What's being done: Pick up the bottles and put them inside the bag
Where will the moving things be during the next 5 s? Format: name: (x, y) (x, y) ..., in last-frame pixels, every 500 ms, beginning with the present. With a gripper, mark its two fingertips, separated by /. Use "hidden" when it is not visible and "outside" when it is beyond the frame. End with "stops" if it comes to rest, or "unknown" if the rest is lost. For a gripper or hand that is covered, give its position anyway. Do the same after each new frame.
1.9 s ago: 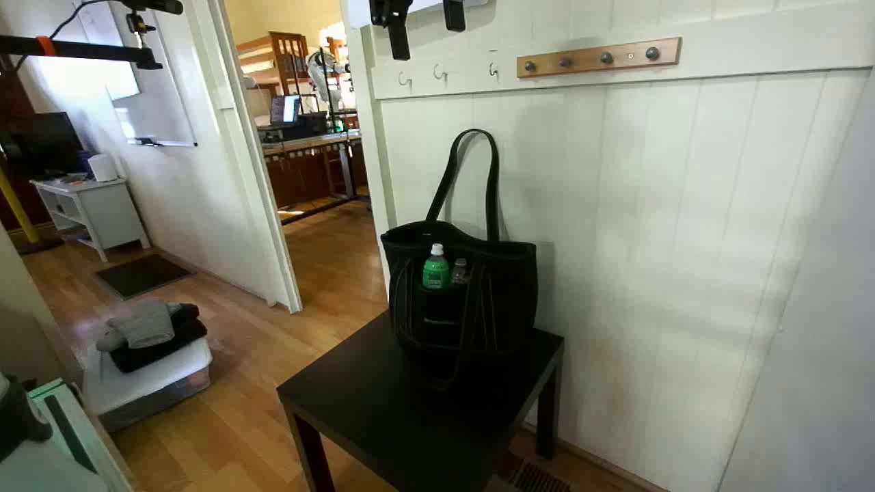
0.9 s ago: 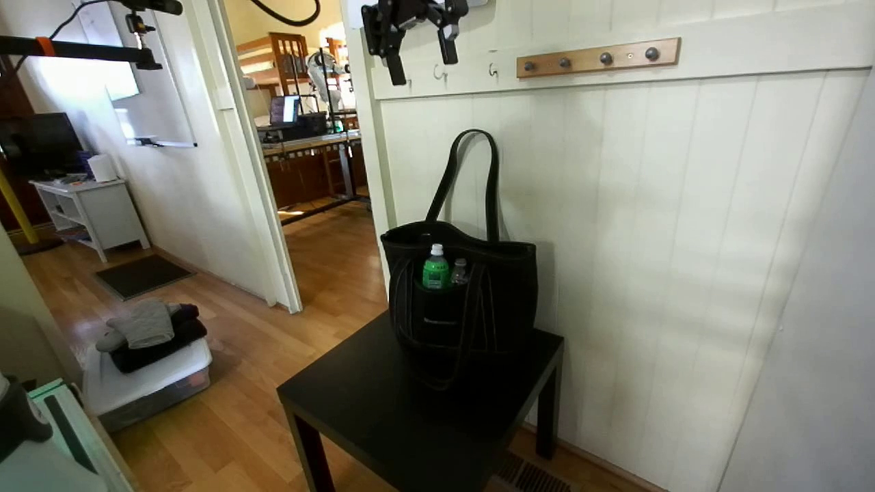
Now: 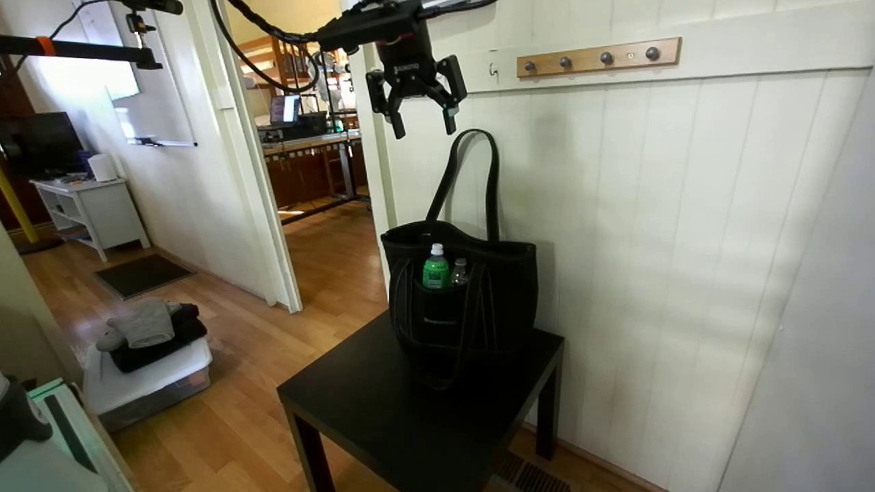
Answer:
green bottle with white cap: (436, 284) (436, 284) (436, 284) (436, 284) (436, 284) (436, 284) (436, 284) (435, 284) (434, 280) (432, 262) (430, 244)
gripper: (450, 132)/(403, 137) (445, 166)/(399, 165) (434, 209)/(393, 202) (438, 224)/(398, 216) (444, 234)/(405, 228) (449, 252)/(413, 249) (453, 249)/(419, 248) (444, 251)/(426, 250) (443, 250)/(430, 250) (439, 232)/(426, 232) (435, 207)/(422, 207)

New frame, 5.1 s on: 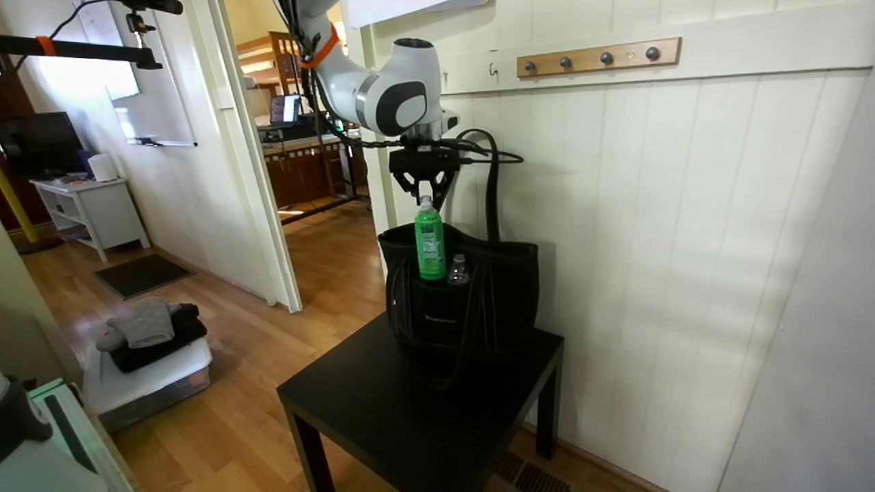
green bottle with white cap: (429, 242) (425, 228) (420, 214) (417, 208) (415, 217) (411, 228) hidden hidden hidden hidden hidden
gripper: (434, 203)/(421, 203) (429, 171)/(415, 173) (417, 162)/(404, 165) (416, 170)/(403, 174) (416, 183)/(404, 187) (413, 196)/(401, 198) (421, 199)/(394, 205) (428, 206)/(396, 208) (441, 220)/(406, 217) (448, 237)/(414, 231) (459, 252)/(425, 246)

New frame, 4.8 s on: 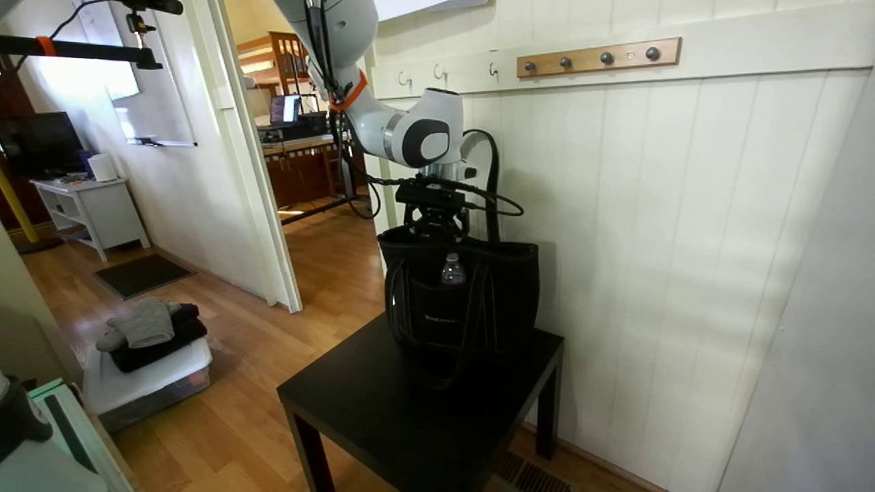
clear plastic water bottle: (453, 291) (453, 291) (453, 291) (452, 290) (450, 290) (444, 290) (444, 290) (444, 290) (446, 290) (447, 289) (444, 268)
gripper: (454, 248)/(420, 242) (464, 254)/(430, 251) (460, 260)/(441, 259) (456, 260)/(455, 260) (463, 256)/(449, 257) (470, 250)/(437, 251) (464, 253)/(430, 254) (458, 253)/(426, 253) (448, 258)/(434, 258) (448, 255)/(437, 256) (446, 239)/(435, 239)

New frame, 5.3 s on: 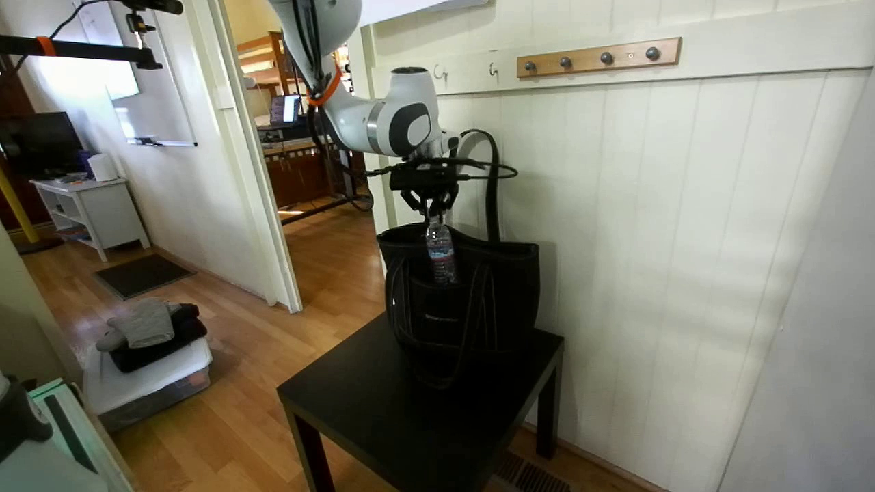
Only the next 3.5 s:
clear plastic water bottle: (442, 254) (437, 224) (427, 198) (421, 203) (429, 254) hidden hidden hidden
gripper: (441, 221)/(430, 221) (432, 184)/(420, 186) (419, 162)/(408, 165) (416, 167)/(405, 170) (426, 180)/(407, 183) (433, 184)/(398, 186) (438, 199)/(402, 195) (446, 207)/(410, 203)

